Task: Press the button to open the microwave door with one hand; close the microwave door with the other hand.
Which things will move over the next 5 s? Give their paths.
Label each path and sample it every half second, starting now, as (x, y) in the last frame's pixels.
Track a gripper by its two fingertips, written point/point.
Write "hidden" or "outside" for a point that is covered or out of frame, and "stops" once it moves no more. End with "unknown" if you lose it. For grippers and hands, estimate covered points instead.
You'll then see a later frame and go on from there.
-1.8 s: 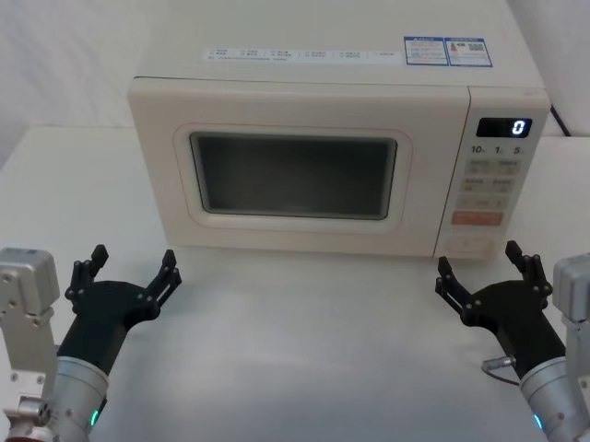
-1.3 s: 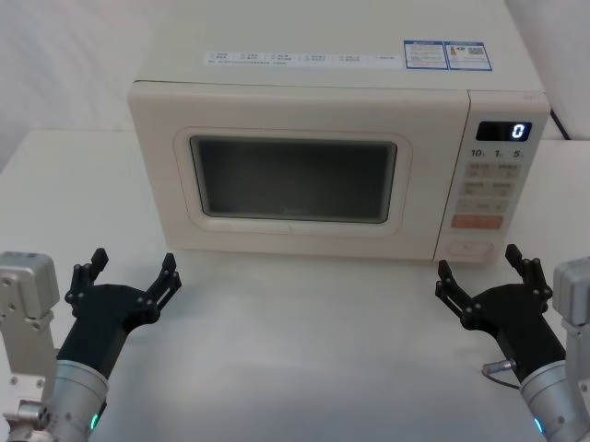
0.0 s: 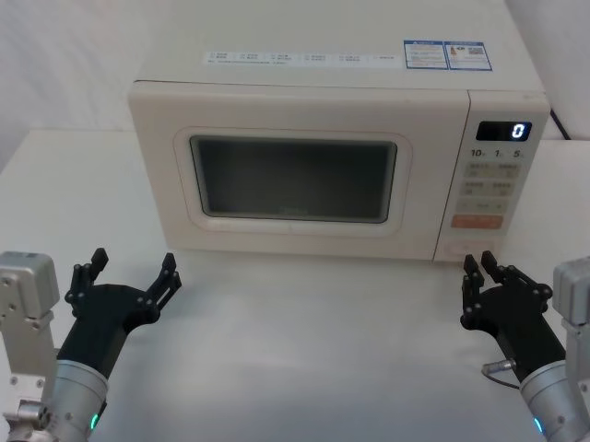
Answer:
cream microwave door: (301, 168) (301, 168) (301, 168) (301, 168) (301, 168) (301, 168) (301, 168) (301, 168) (301, 168) (301, 168) (293, 190)
right gripper: (469, 258)/(487, 254) (477, 257)/(484, 256) (479, 258)/(486, 257) (481, 258)/(488, 257) (483, 259)/(490, 258) (472, 261)/(480, 260) (465, 256)/(472, 255) (468, 251)/(474, 250) (470, 245)/(476, 244) stops

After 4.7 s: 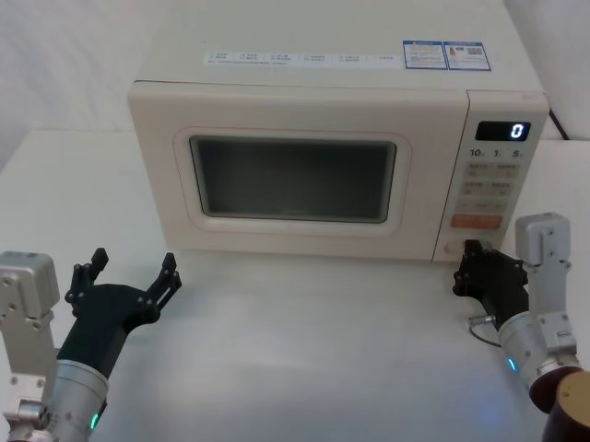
cream microwave door: (301, 168) (288, 204) (275, 239) (240, 250) (206, 261) (185, 268) stops
right gripper: (468, 242)/(476, 242) (469, 241)/(476, 240) (469, 239)/(477, 239) (478, 249)/(485, 248) (487, 258)/(494, 257) (495, 263)/(507, 261) (495, 262)/(529, 254) (484, 266)/(545, 251) stops

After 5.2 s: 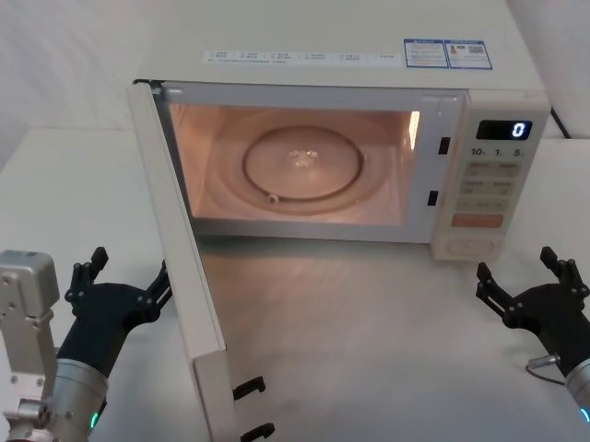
left gripper: (101, 250)/(170, 255) (101, 250)/(170, 255) (101, 250)/(170, 255) (101, 250)/(170, 255) (101, 250)/(170, 255) (101, 250)/(170, 255) (101, 250)/(170, 255) (113, 250)/(158, 253) (125, 253)/(144, 254) (127, 250)/(133, 251) (116, 238)/(123, 240)

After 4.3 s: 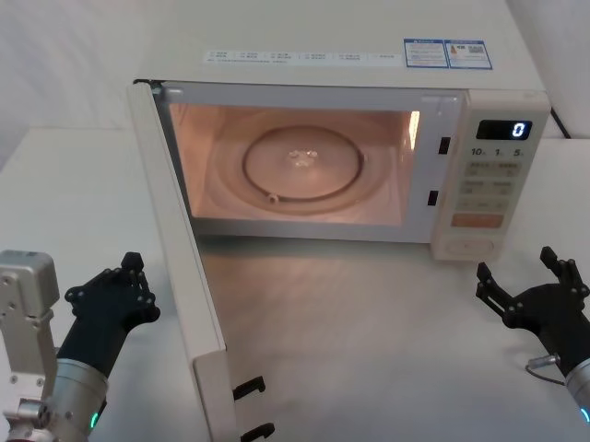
cream microwave door: (185, 268) (185, 268) (185, 268) (185, 268) (221, 261) (257, 253) (272, 242) (289, 219) (296, 202) (299, 191) (300, 184)
left gripper: (131, 255)/(137, 256) (120, 243)/(127, 245) (110, 231)/(117, 233) (100, 219)/(107, 222) (149, 209)/(156, 213) (199, 200)/(206, 203) (236, 188)/(243, 192) (268, 168)/(276, 172) (285, 151)/(292, 154) (289, 140)/(297, 143) (286, 133)/(294, 135)

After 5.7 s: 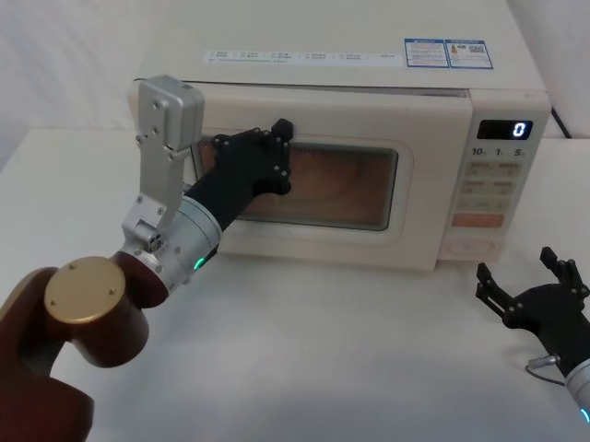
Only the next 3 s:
left gripper: (282, 122)/(289, 124) (281, 119)/(289, 121) (281, 116)/(288, 118) (255, 131)/(271, 137) (212, 159)/(243, 171) (173, 191)/(224, 207) (157, 208)/(219, 224)

